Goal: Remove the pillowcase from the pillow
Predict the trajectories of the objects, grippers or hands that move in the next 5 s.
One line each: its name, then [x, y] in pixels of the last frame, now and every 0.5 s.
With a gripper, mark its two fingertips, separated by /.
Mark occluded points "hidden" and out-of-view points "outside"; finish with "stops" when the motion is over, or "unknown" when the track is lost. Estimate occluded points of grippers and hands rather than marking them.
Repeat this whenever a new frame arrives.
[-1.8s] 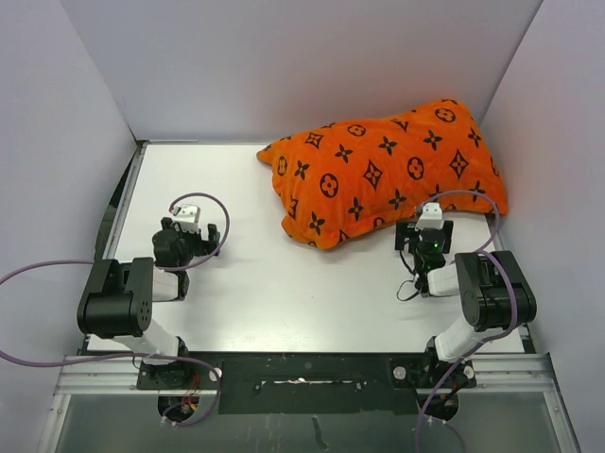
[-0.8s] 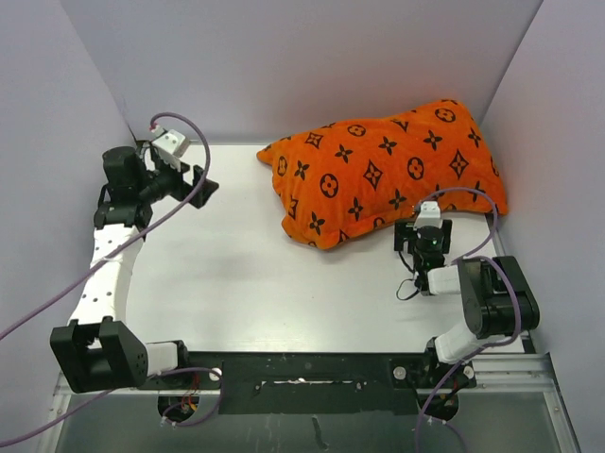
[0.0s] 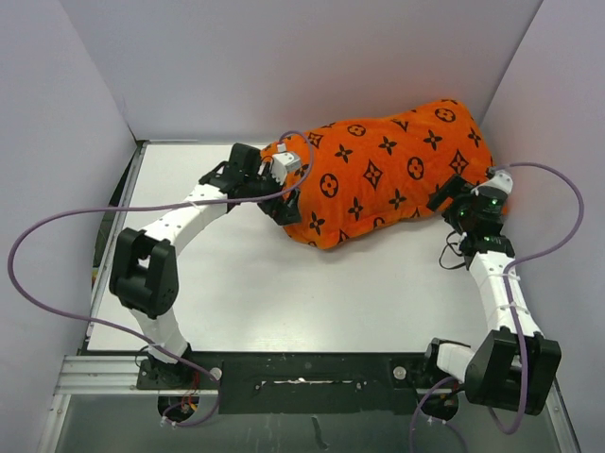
orange patterned pillowcase: [383, 173] [381, 173] [314, 189] [277, 197] [274, 198] [275, 199] [274, 206] [247, 241] [247, 256] [258, 246] [262, 231]
robot's left gripper: [285, 204]/[301, 221] [296, 213]/[303, 218] [240, 201]/[240, 201] [163, 204]/[190, 213] [161, 218]/[184, 233] [181, 215]/[200, 230] [185, 229]/[186, 230] [167, 207]/[168, 208] [147, 171]/[147, 172] [168, 177]/[181, 181] [149, 178]/[176, 187]
robot's right gripper: [431, 196]/[458, 212] [379, 211]/[412, 212] [387, 214]/[422, 214] [359, 260]/[393, 253] [363, 276]/[394, 266] [364, 262]/[383, 255] [364, 263]/[365, 263] [361, 269]/[362, 269] [369, 230]/[369, 230] [390, 184]/[391, 184] [362, 157]/[397, 156]

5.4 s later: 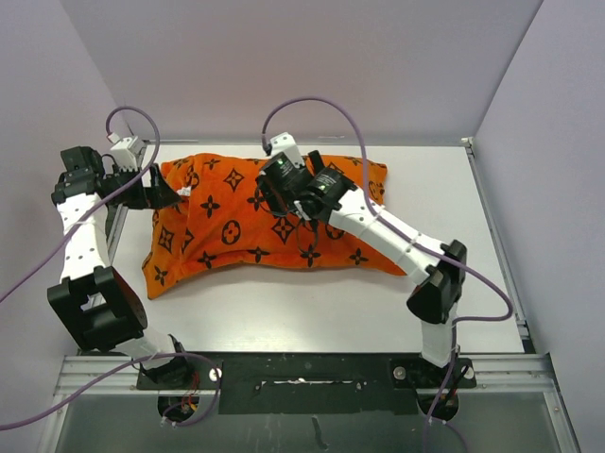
orange patterned pillowcase: [266, 217] [265, 217] [277, 224] [278, 225] [276, 227] [279, 230] stops
robot's left gripper: [159, 197]/[181, 198] [174, 206]/[191, 202] [193, 205]/[209, 201] [179, 213]/[182, 213] [186, 226]/[186, 226] [188, 235]/[188, 235] [186, 238]/[186, 238] [178, 229]/[189, 229] [196, 216]/[215, 218] [198, 221]/[220, 221] [196, 225]/[210, 227]
robot's right gripper: [283, 200]/[317, 186] [250, 204]/[280, 191] [281, 237]/[297, 232] [284, 253]/[302, 247] [211, 213]/[241, 201] [201, 217]/[229, 204] [223, 223]/[241, 215] [253, 220]/[256, 219] [251, 225]/[252, 225] stops

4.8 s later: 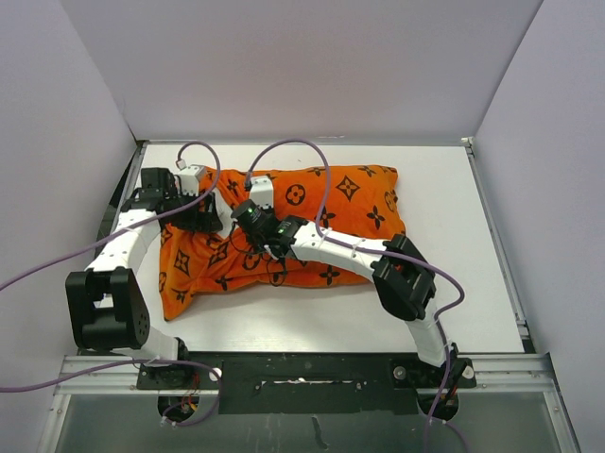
orange patterned pillowcase: [278, 233] [278, 232] [286, 231] [301, 227] [299, 220] [278, 178] [266, 117] [261, 182] [264, 185] [263, 181] [261, 173]
white pillow: [275, 226] [273, 226] [278, 225] [294, 223] [293, 213] [275, 166] [270, 129] [267, 193] [266, 195] [265, 192] [264, 183]
robot's left gripper: [201, 224]/[221, 227] [159, 228]/[173, 228] [168, 238]/[191, 239] [197, 221]/[197, 221] [217, 181]/[217, 181] [250, 106]/[251, 106] [277, 133]/[277, 133] [267, 199]/[267, 199] [266, 199]/[266, 199] [265, 194]/[265, 194] [264, 184]/[265, 184]
robot's right gripper: [253, 228]/[254, 228] [257, 233]/[258, 233] [264, 236]/[268, 235] [354, 212]/[379, 215] [349, 253]/[359, 255] [275, 258]/[288, 259] [222, 218]/[245, 216] [268, 280]/[295, 267] [259, 289]/[289, 257] [261, 226]/[284, 193] [261, 240]/[278, 206]

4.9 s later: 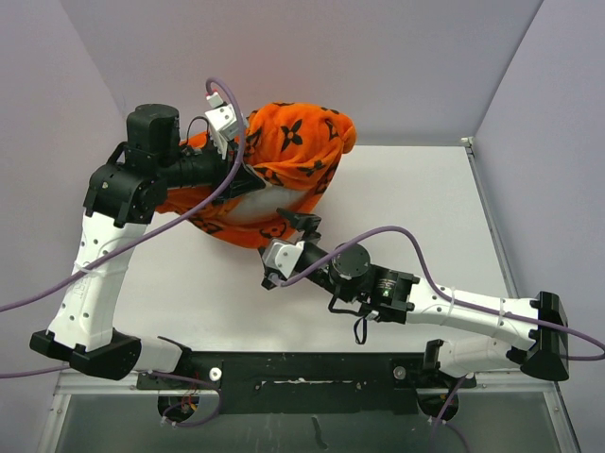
orange patterned pillowcase: [262, 175] [254, 166] [243, 148] [236, 167] [237, 183] [253, 198] [256, 195] [257, 189] [256, 183] [253, 179] [235, 181]
white pillow: [265, 184] [259, 175] [250, 157] [245, 176] [249, 191] [266, 206] [261, 204] [259, 198] [258, 192] [255, 187] [244, 190]
robot's left gripper: [265, 184]/[265, 184] [262, 187]/[262, 187] [246, 181]/[246, 181] [224, 172]/[224, 172] [208, 161]/[208, 162] [225, 181]/[225, 182] [244, 190]/[244, 190] [246, 189]/[246, 189] [246, 188]/[246, 188] [243, 184]/[243, 184] [200, 159]/[200, 160]
robot's right gripper: [260, 244]/[276, 211] [245, 208]/[263, 171] [243, 160]/[243, 159] [247, 184]/[247, 184] [274, 208]/[275, 207] [296, 223]/[296, 223] [280, 255]/[295, 222] [254, 255]/[258, 218] [246, 231]/[248, 192] [248, 207]/[249, 179] [246, 196]/[246, 195]

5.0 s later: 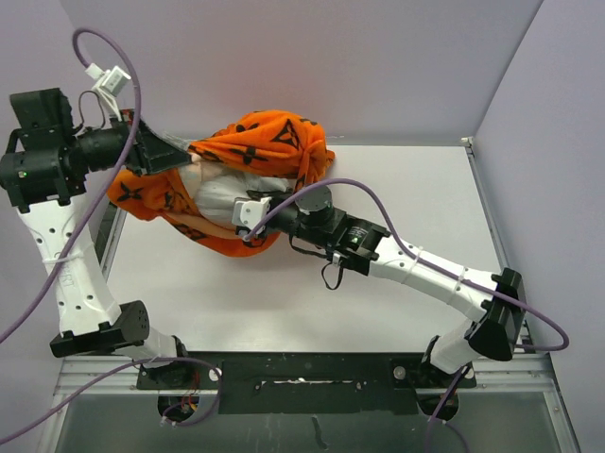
orange patterned pillowcase: [234, 181] [249, 194] [272, 204] [274, 177] [276, 143] [265, 152] [277, 144] [282, 155] [281, 171] [281, 184] [279, 187]
white pillow: [243, 190] [252, 205] [272, 220] [268, 188] [261, 149] [249, 161] [260, 154] [266, 166] [270, 181] [275, 196] [274, 199]
robot's left gripper: [191, 156]/[191, 156] [181, 167]/[181, 167] [226, 190]/[226, 190] [202, 132]/[230, 148] [133, 130]/[156, 161] [168, 77]/[193, 103] [211, 138]/[227, 167] [223, 149]/[241, 184] [240, 184]/[241, 186] [239, 194]/[240, 196] [238, 197]/[238, 198]
robot's right gripper: [249, 196]/[249, 195] [283, 209]/[284, 208] [300, 227]/[300, 226] [270, 213]/[271, 212] [277, 158]/[278, 157] [265, 167]/[266, 166] [270, 160]/[271, 159] [259, 181]/[260, 180] [265, 184]/[274, 175] [279, 171]/[300, 149] [312, 188]/[316, 185]

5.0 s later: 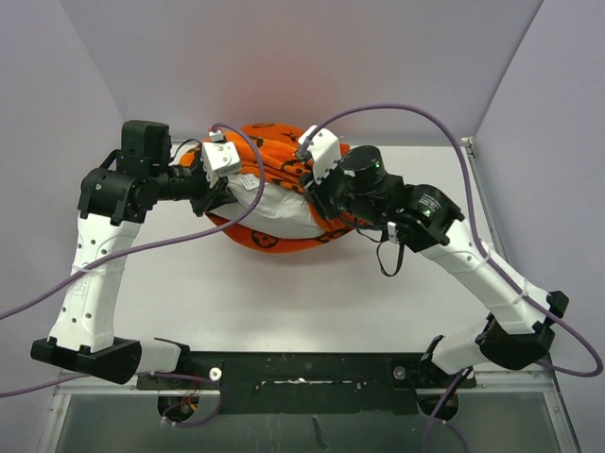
orange patterned pillowcase: [279, 186] [276, 204] [274, 207] [274, 202] [272, 200] [288, 189] [292, 194] [291, 191] [283, 177] [267, 175] [262, 171]
white pillow: [274, 198] [269, 215] [267, 219] [266, 212] [267, 210] [277, 200] [284, 222] [286, 209] [284, 150] [276, 126] [271, 109]
robot's left gripper: [238, 196]/[238, 197] [228, 218]/[229, 220] [227, 206]/[228, 208] [229, 199]/[229, 201] [230, 204]/[230, 205] [233, 208]/[234, 210] [225, 230]/[225, 232] [223, 203]/[224, 205] [217, 108]/[218, 109] [209, 91]/[211, 92] [204, 77]/[206, 77]
robot's right gripper: [306, 193]/[312, 187] [352, 150]/[356, 148] [307, 211]/[330, 180] [291, 221]/[305, 198] [308, 202]/[318, 190] [347, 151]/[347, 151] [372, 155]/[372, 155] [381, 186]/[381, 186] [368, 140]/[402, 125] [348, 167]/[379, 140] [266, 220]/[284, 182]

